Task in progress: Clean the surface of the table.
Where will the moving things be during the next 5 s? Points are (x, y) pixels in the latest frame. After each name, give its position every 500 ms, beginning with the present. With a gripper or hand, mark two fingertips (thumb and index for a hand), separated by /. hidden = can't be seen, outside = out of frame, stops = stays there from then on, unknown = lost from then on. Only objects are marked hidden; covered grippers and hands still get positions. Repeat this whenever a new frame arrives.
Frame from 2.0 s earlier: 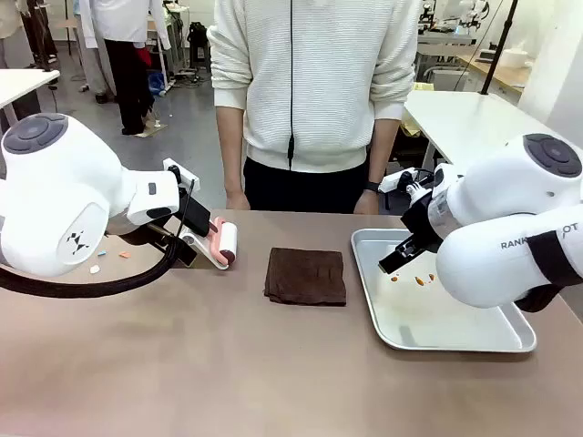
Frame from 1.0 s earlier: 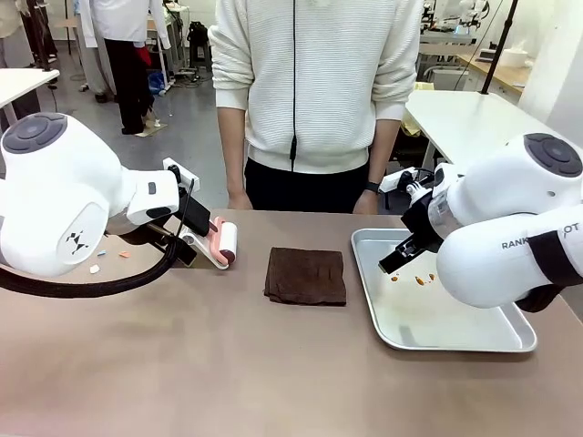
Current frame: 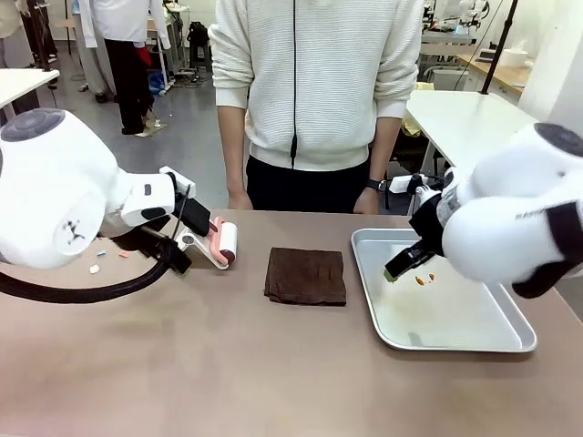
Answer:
robot's left gripper: (184, 275)/(151, 255) (128, 268)/(98, 270) outside outside outside outside outside (71, 149)/(49, 178) (144, 178)/(106, 193) (162, 202)/(123, 212) (159, 205)/(120, 214)
robot's right gripper: (420, 261)/(389, 276) (469, 279)/(438, 269) (581, 258)/(572, 222) outside outside outside outside (494, 204)/(479, 180) (383, 250)/(348, 227) (360, 294)/(319, 275) (360, 289)/(320, 270)

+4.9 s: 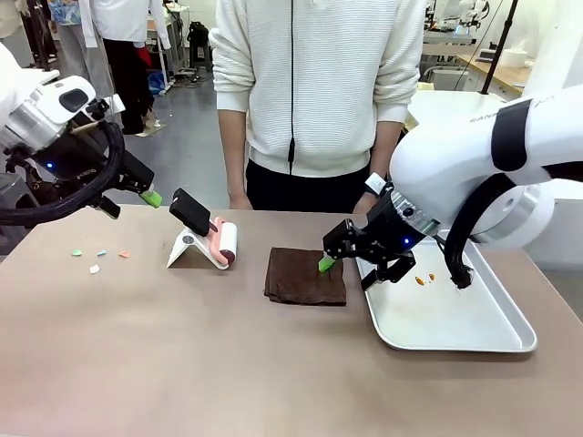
pink lint roller with black handle: (207, 229) (207, 229) (207, 229) (207, 229) (207, 229) (207, 229) (207, 229) (207, 229) (208, 229) (208, 228) (209, 216)
robot's left gripper: (157, 204)/(118, 214) (176, 204)/(139, 217) (189, 198)/(153, 216) (193, 204)/(158, 222) (191, 204)/(156, 222) (195, 203)/(160, 221) (197, 201)/(163, 218) (192, 210)/(182, 215) (189, 209)/(188, 210) (194, 205)/(186, 209) (197, 200)/(189, 205)
robot's right gripper: (361, 288)/(321, 268) (361, 280)/(321, 264) (339, 264)/(300, 251) (344, 269)/(304, 262) (350, 271)/(311, 266) (348, 275)/(309, 270) (345, 278)/(307, 272) (326, 279)/(319, 278) (319, 275)/(317, 275) stops

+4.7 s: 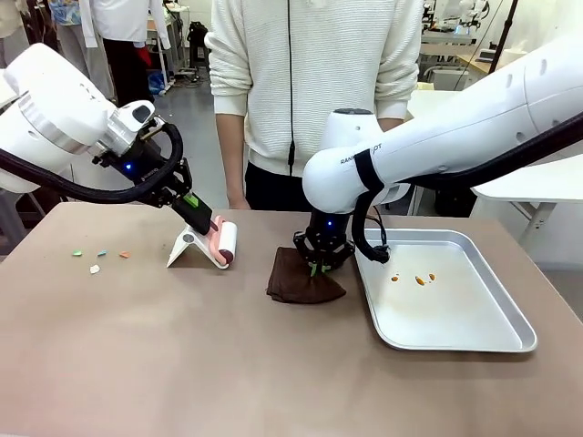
pink lint roller with black handle: (208, 228) (210, 208) (213, 188) (133, 194) (46, 221) (3, 232) hidden hidden hidden hidden hidden
brown cloth: (303, 278) (308, 267) (313, 257) (356, 265) (427, 271) (525, 244) (560, 246) stops
hand on the left: (249, 221)/(241, 233) (249, 221)/(241, 233) (249, 220)/(241, 232) (250, 220)/(243, 232) (250, 219)/(243, 231) (249, 219)/(241, 231) (248, 219)/(240, 231) (248, 218)/(241, 230) (252, 214)/(244, 225) (246, 204)/(232, 213) (215, 194)/(190, 200)
robot's left gripper: (194, 205)/(186, 209) (199, 195)/(192, 200) (191, 169)/(186, 176) (113, 163)/(110, 173) outside outside outside stops
robot's right gripper: (319, 275)/(315, 274) (323, 272)/(319, 270) (314, 240)/(311, 236) (353, 256)/(351, 250) (436, 247)/(436, 241) (542, 228)/(544, 222) (573, 230)/(575, 225) stops

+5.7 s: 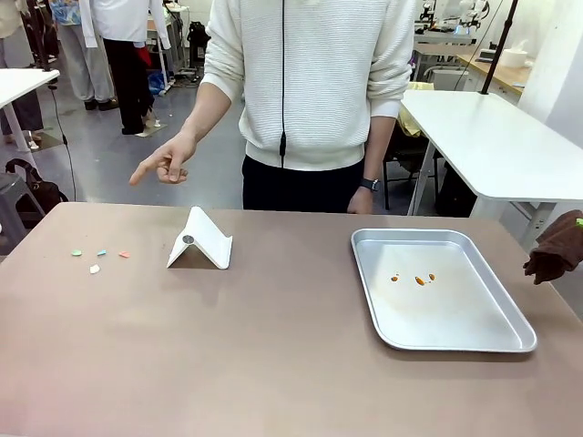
pink lint roller with black handle: hidden (3, 240) (18, 239) (25, 248) (30, 256) (40, 251) (71, 243) (80, 239) (55, 239) (31, 240) (8, 245)
green paper scrap: (77, 253) (77, 253) (77, 253) (77, 253) (77, 253) hidden hidden (123, 230) hidden hidden hidden
hand on the left: (173, 179)/(131, 183) (172, 180)/(128, 184) (172, 183)/(130, 187) (171, 183)/(128, 187) (174, 187)/(133, 189) (213, 185)/(202, 190) (213, 205)/(206, 214) (215, 216)/(210, 227) (221, 215)/(215, 225) (227, 213)/(221, 224) (231, 212)/(224, 222)
hand on the right: (349, 217)/(356, 229) (349, 217)/(356, 229) (349, 218)/(356, 229) (348, 218)/(355, 229) (346, 218)/(353, 229) (337, 218)/(344, 229) (340, 218)/(348, 230) (343, 218)/(351, 230) (346, 216)/(353, 228) (348, 214)/(355, 226) (353, 214)/(360, 225)
robot's left gripper: outside outside outside outside outside (3, 240)/outside (44, 231)/(38, 239) (76, 224)/(69, 231) (90, 214)/(84, 221) (9, 179)/(7, 189) outside

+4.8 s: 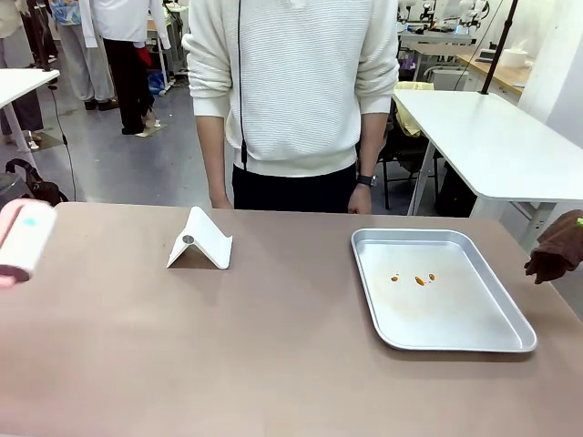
pink lint roller with black handle: (16, 240) (6, 248) stops
brown cloth: (558, 246) (558, 246) (558, 246) (558, 246) (540, 240) (494, 226) (471, 244) (468, 269) (438, 280) (415, 286) (410, 289)
blue paper scrap: (29, 221) hidden (2, 241) stops
hand on the left: (230, 212)/(224, 223) (235, 212)/(228, 223) (241, 213)/(233, 225) stops
robot's right gripper: (574, 229)/(576, 224) (573, 229)/(576, 224) (573, 229)/(576, 224) (573, 229)/(576, 224) (573, 229)/(575, 224) (504, 211)/(503, 206) (479, 234)/(476, 231) (467, 258)/(464, 257) (422, 271)/(419, 269) (399, 282)/(396, 281) (396, 292)/(393, 291)

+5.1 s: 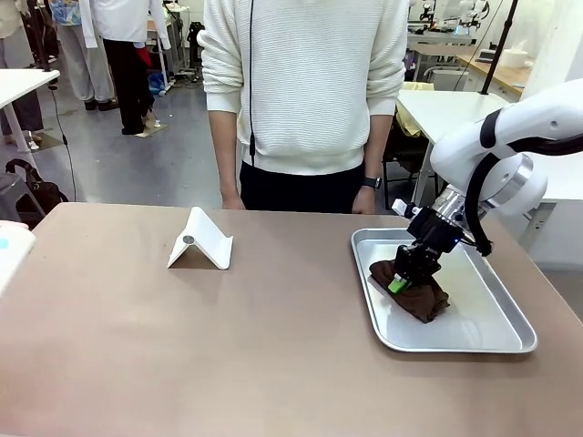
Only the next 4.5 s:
brown cloth: (410, 290) (424, 279) (430, 274) (437, 274) (441, 282) (454, 257) (522, 236) (539, 233) stops
robot's right gripper: (396, 292)/(393, 291) (406, 276)/(403, 274) (412, 263)/(409, 261) (427, 263)/(424, 260) (436, 268)/(433, 265) (450, 244)/(449, 239) (526, 221)/(529, 215) (548, 219)/(552, 214) stops

